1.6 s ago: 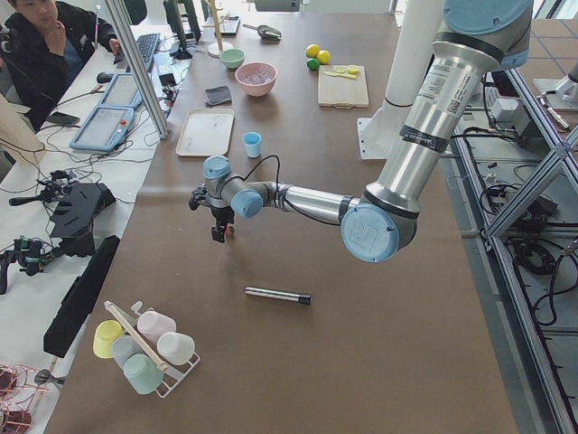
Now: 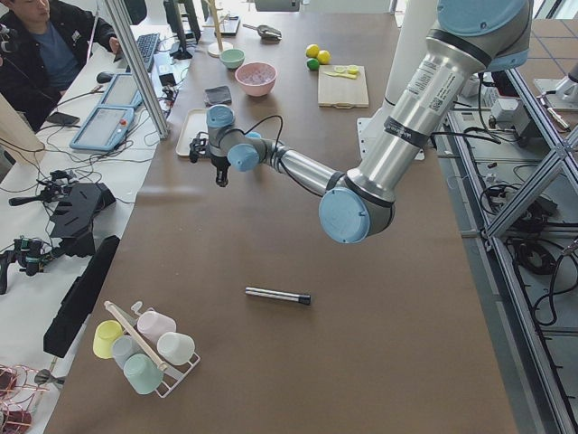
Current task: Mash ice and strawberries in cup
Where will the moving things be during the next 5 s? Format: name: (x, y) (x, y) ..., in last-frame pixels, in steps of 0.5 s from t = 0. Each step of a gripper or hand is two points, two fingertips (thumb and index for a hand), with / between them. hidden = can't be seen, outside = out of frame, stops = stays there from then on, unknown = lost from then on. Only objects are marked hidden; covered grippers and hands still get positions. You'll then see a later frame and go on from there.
human hand on the left: outside outside outside (102, 70)/(105, 62) (83, 84)/(86, 80) (64, 97)/(67, 98) (54, 98)/(57, 102) (50, 89)/(54, 96) (46, 81)/(50, 89) (51, 76)/(55, 84) (59, 71)/(62, 80)
robot's left gripper: (224, 185)/(225, 179) (252, 147)/(252, 141) (258, 138)/(257, 132) (254, 138)/(253, 132) (249, 140)/(248, 132) (248, 154)/(246, 136) (247, 217)/(250, 197) (254, 284)/(261, 260) (259, 313)/(265, 288) (260, 307)/(265, 289) (262, 306)/(266, 291)

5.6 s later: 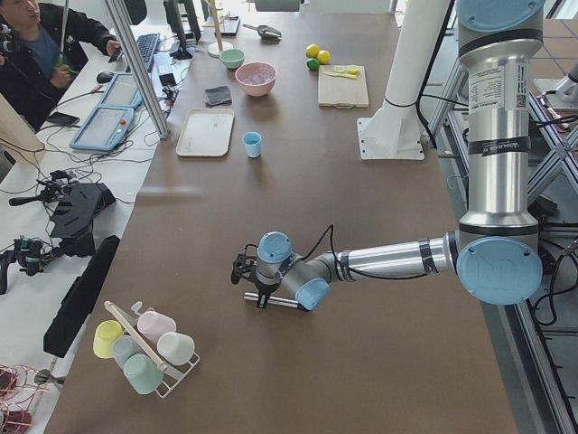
steel muddler with black tip: (276, 301) (276, 299) (260, 270) (234, 223) (208, 176) (197, 141) (206, 121) (221, 113) (231, 116) (236, 124) (235, 124)
robot's left gripper: (262, 304)/(265, 293) (263, 304)/(265, 296) (256, 280)/(259, 273) (213, 226)/(216, 219) (182, 171)/(185, 165) (184, 134)/(186, 128) (195, 118)/(196, 112) (219, 110)/(219, 105) (225, 113)/(224, 108) (233, 125)/(232, 120) (226, 115)/(226, 110)

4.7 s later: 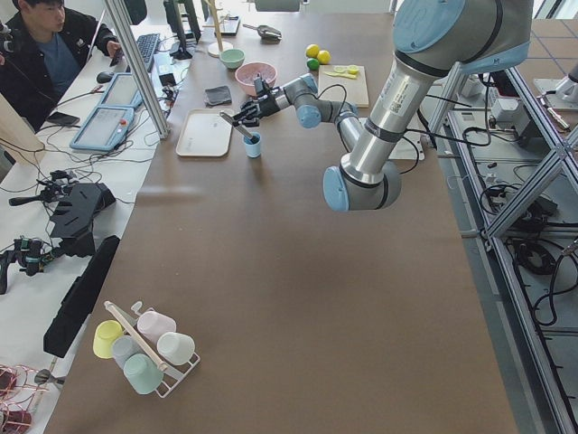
steel muddler with black tip: (238, 127) (233, 122) (227, 117) (225, 117) (223, 118) (228, 156) (236, 207) (243, 258) (247, 280) stops
human hand on the left: outside outside outside outside (65, 88)/(68, 91) (65, 83)/(68, 88) (65, 77)/(69, 82) stops
robot's left gripper: (233, 125)/(232, 120) (221, 107)/(221, 102) (222, 116)/(221, 111) (227, 128)/(227, 123) (220, 119)/(220, 114) (202, 142)/(202, 136) (210, 215)/(212, 209) (229, 275)/(231, 268) (229, 279)/(234, 262) (208, 248)/(211, 221) (222, 291)/(228, 259)

